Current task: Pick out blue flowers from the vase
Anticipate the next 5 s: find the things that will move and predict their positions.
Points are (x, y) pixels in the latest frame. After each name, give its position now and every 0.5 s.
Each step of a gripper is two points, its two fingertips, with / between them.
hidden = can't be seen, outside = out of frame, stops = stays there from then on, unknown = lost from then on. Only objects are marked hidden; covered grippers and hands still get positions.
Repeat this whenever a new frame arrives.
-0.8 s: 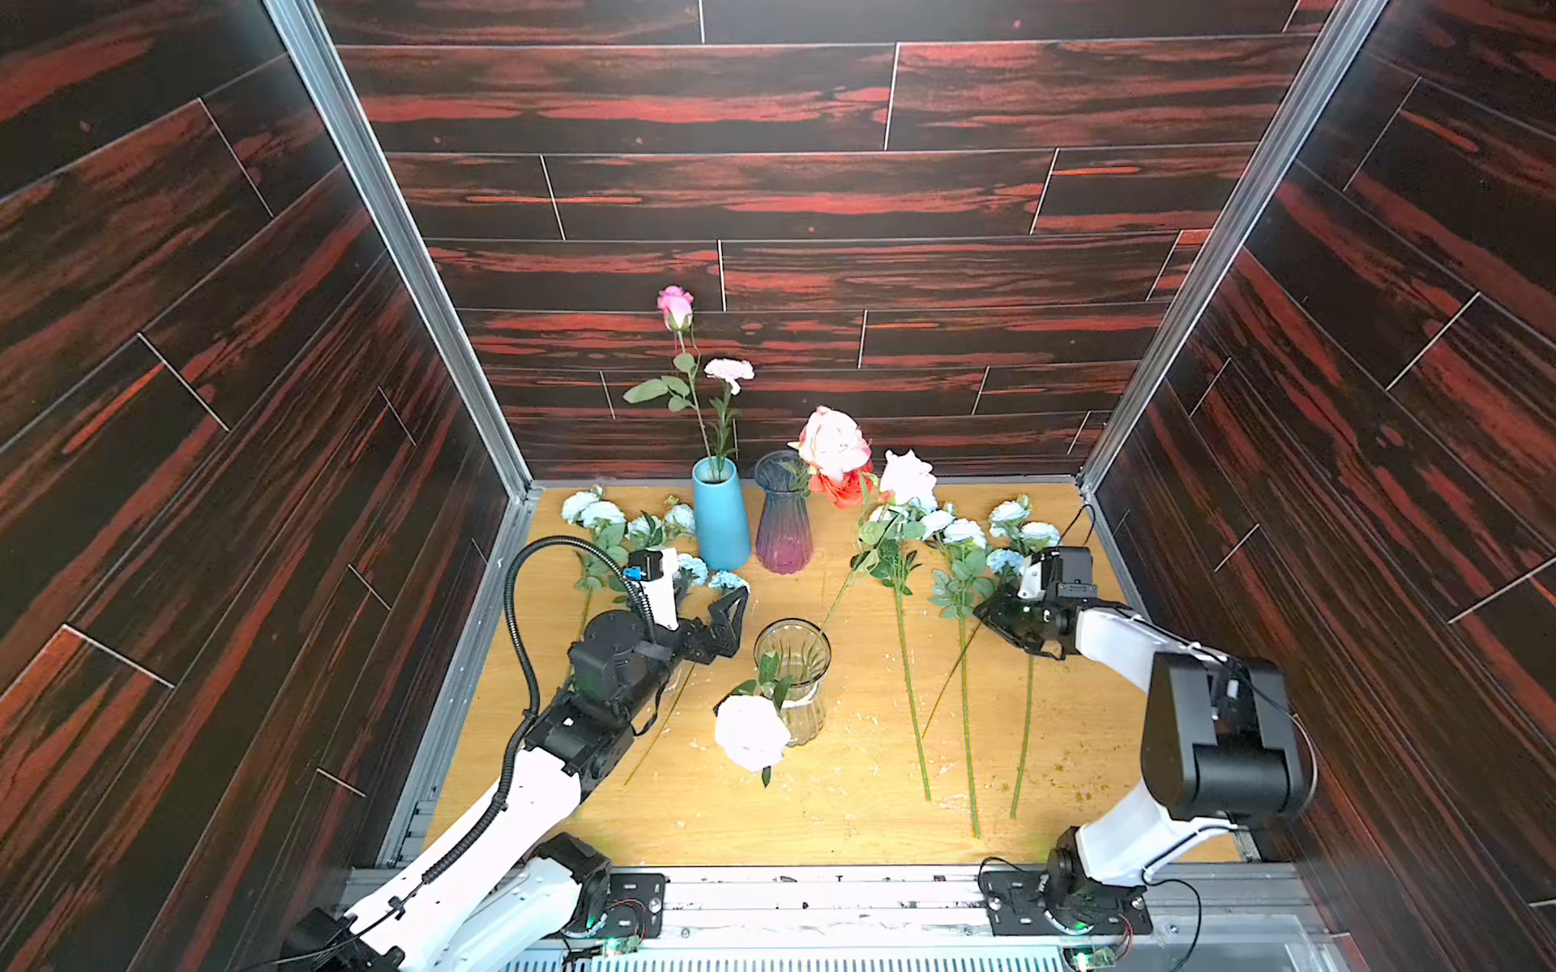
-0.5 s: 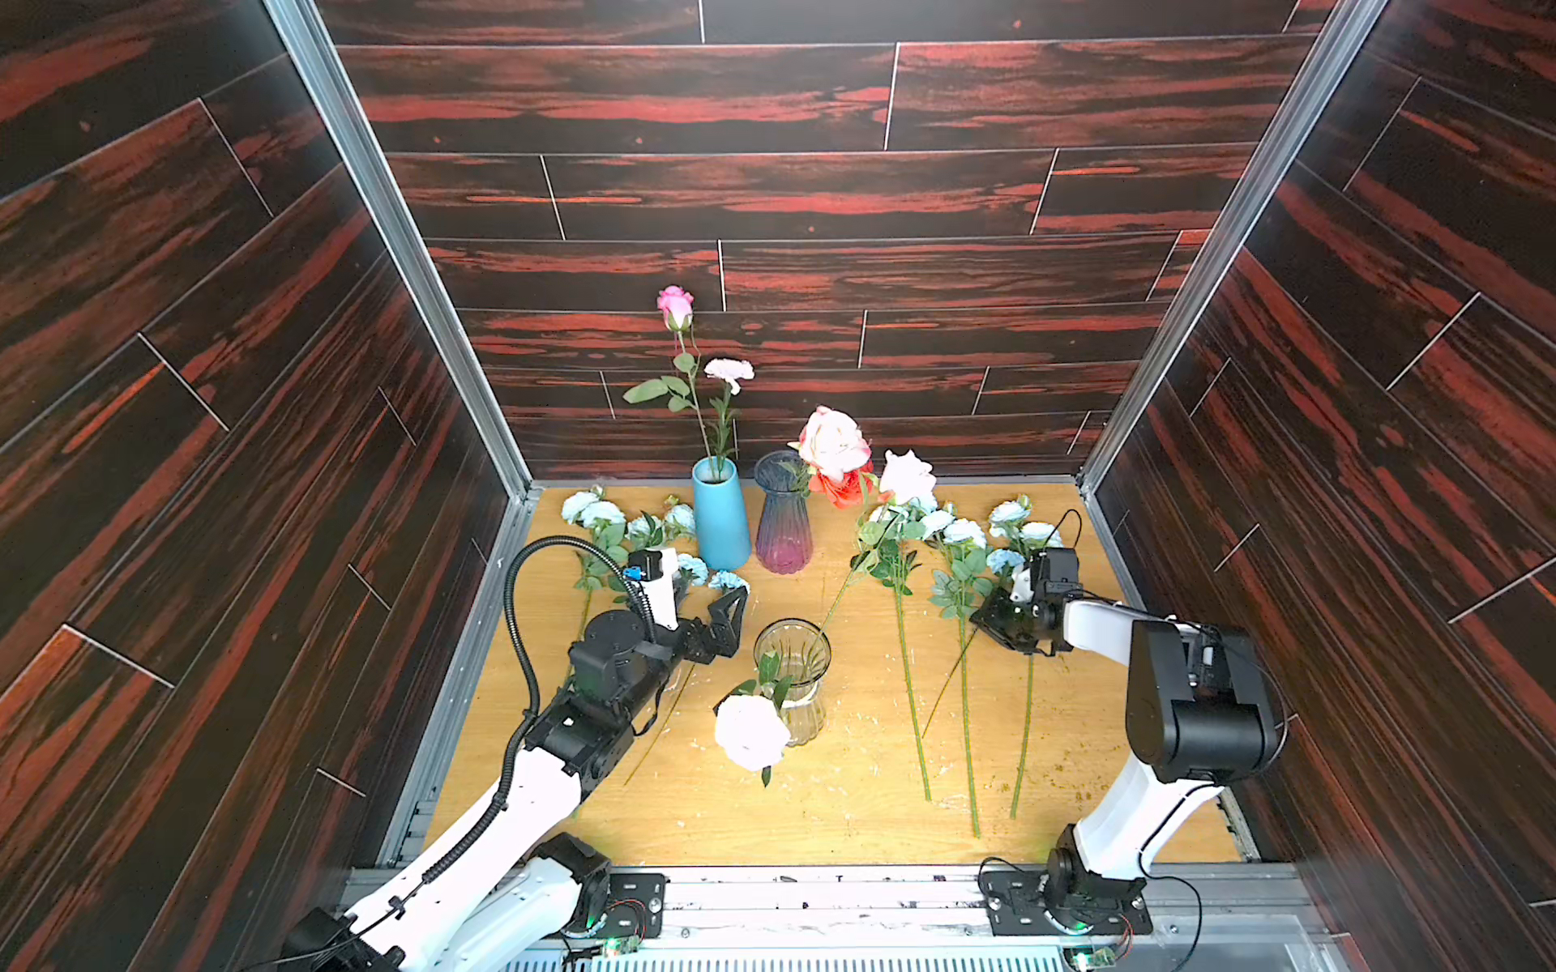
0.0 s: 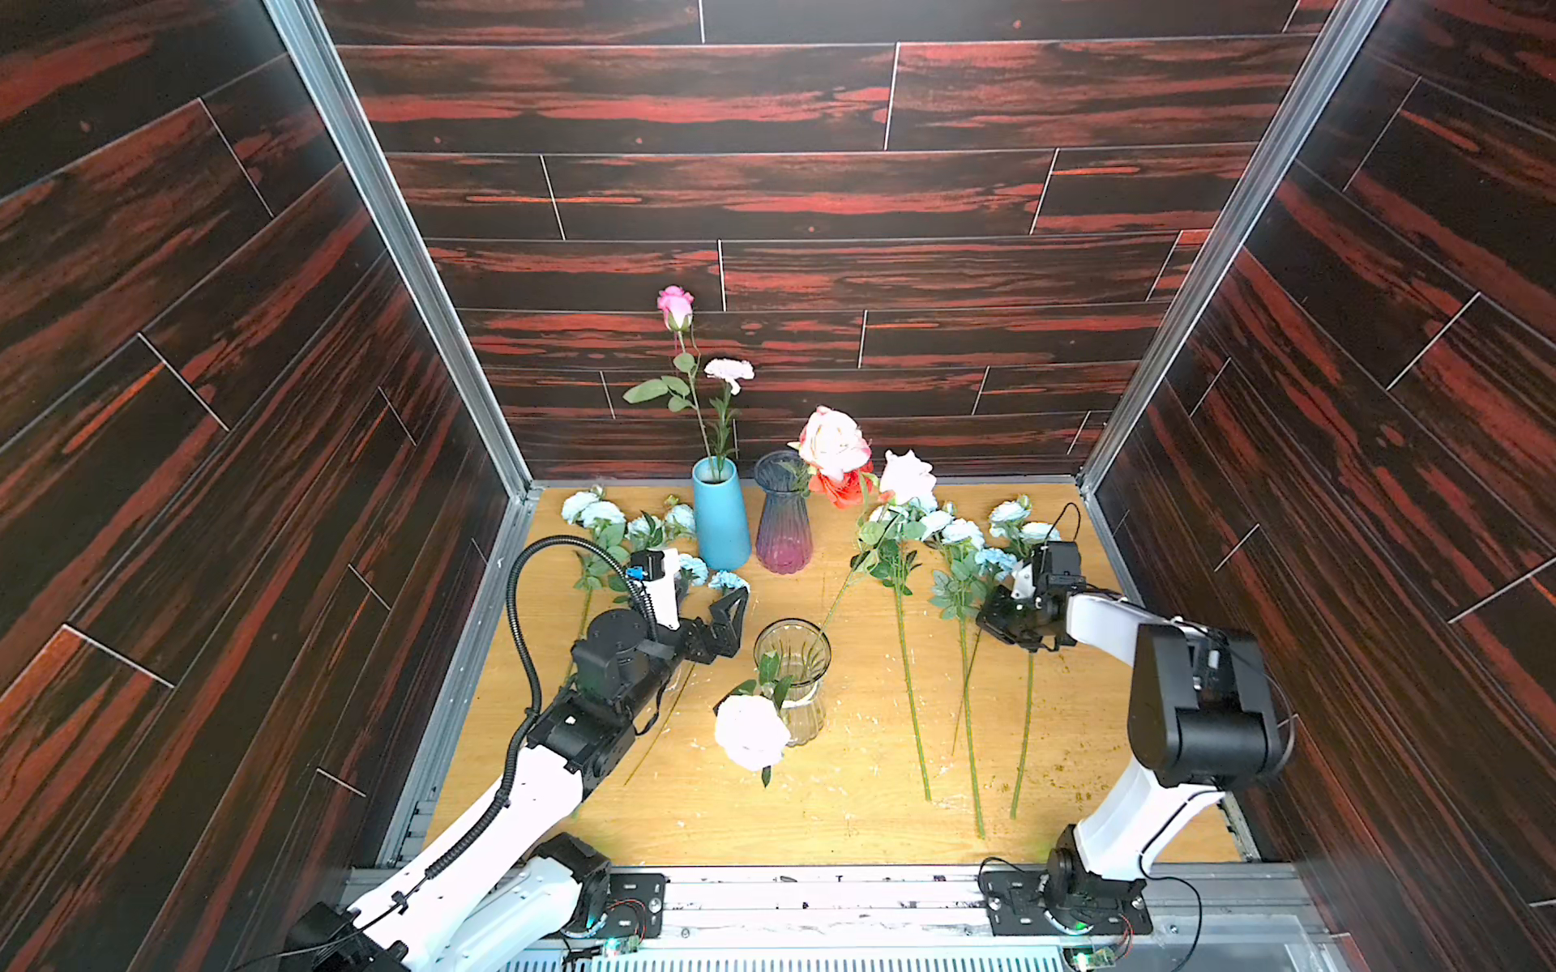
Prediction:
clear glass vase: (793, 678) (793, 678) (793, 678) (793, 678) (793, 678) (801, 675) (810, 649) (823, 599) (834, 551) (840, 544) (844, 538)
large white rose: (756, 722) (756, 722) (756, 722) (756, 722) (760, 722) (818, 720) (859, 688) (881, 623) (902, 561) (898, 548) (903, 531)
large pink rose: (829, 450) (829, 450) (829, 450) (829, 450) (829, 450) (829, 450) (840, 442) (863, 427) (885, 413) stops
orange-red rose: (841, 484) (841, 484) (841, 484) (841, 484) (841, 484) (840, 484) (846, 480) (861, 472) (875, 464) stops
pale pink long-stemmed rose: (892, 505) (892, 505) (892, 505) (892, 505) (892, 505) (896, 496) (904, 472) (919, 433) (933, 395) (931, 386) (928, 377)
robot's left gripper: (688, 583)/(745, 591) (662, 586)/(722, 588) (663, 579)/(712, 577) (712, 634)/(749, 637) (738, 630)/(770, 634) (770, 633)/(781, 635) (793, 623)/(798, 624) (816, 564)/(821, 564) (818, 514)/(822, 514) (822, 508)/(826, 508) (822, 498)/(836, 496)
robot's right gripper: (980, 621)/(981, 622) (1006, 607)/(1008, 608) (995, 617)/(1010, 620) (947, 621)/(966, 624) (940, 611)/(958, 614) stops

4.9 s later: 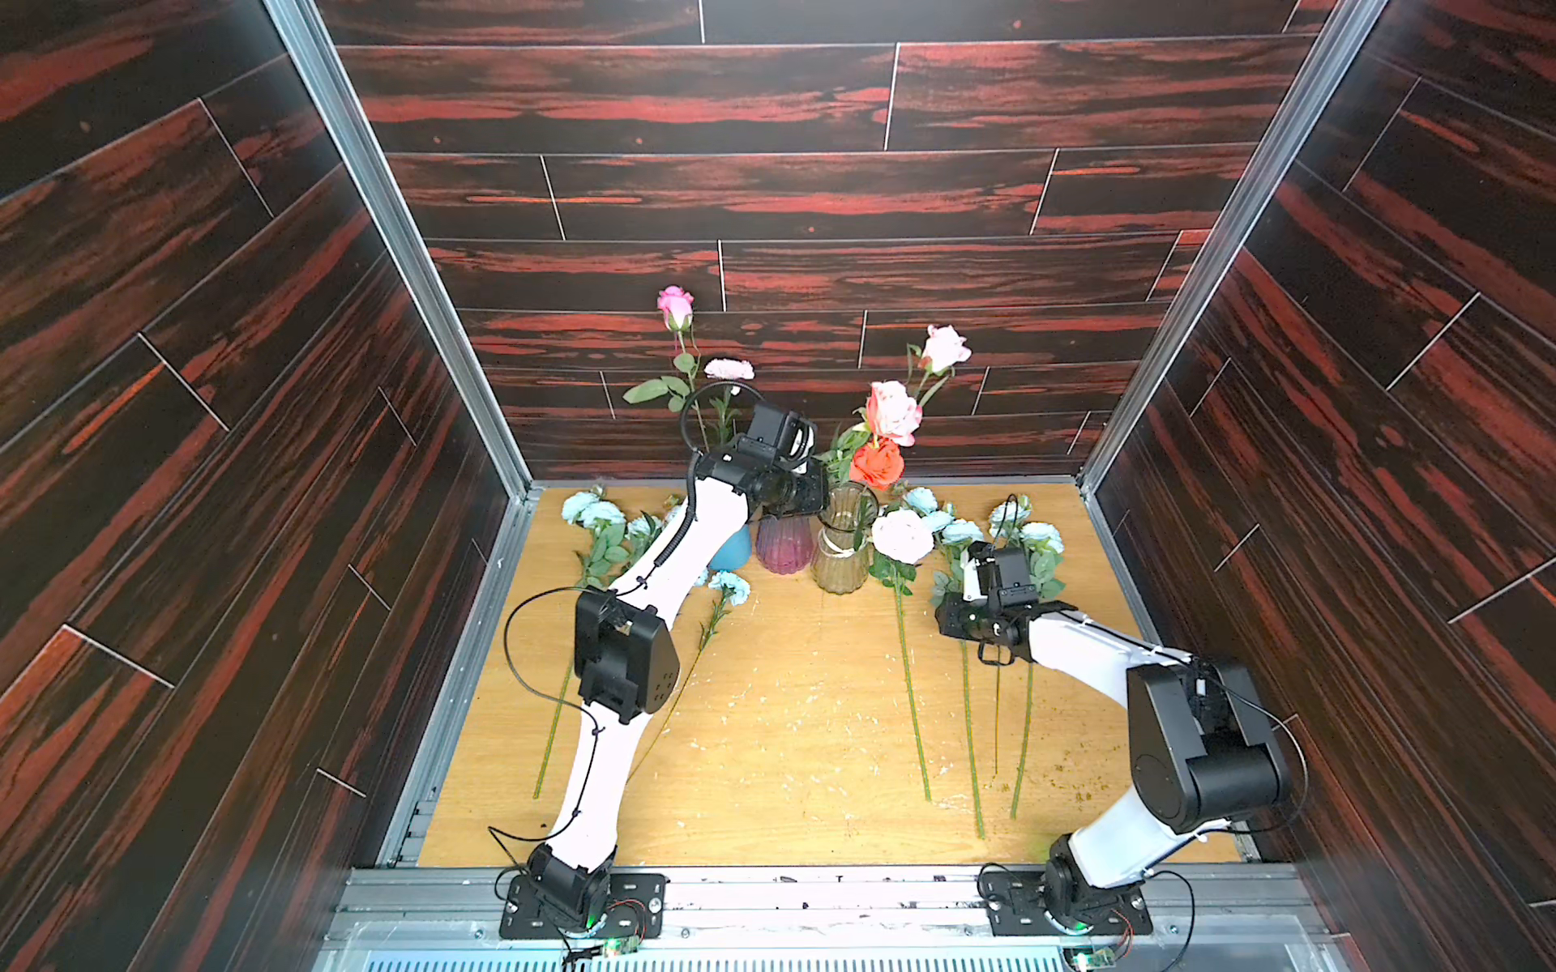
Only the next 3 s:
large white rose: (895, 539) (926, 507) (952, 481) stops
robot's left gripper: (825, 501)/(830, 500) (816, 496)/(852, 492) (805, 513)/(856, 521) (634, 589)/(701, 590) (552, 626)/(613, 611) stops
robot's right gripper: (936, 613)/(956, 616) (936, 613)/(955, 617) (938, 612)/(961, 615) (962, 598)/(1014, 610) (1030, 599)/(1093, 615) (1038, 615)/(1095, 632) (1009, 595)/(1067, 602)

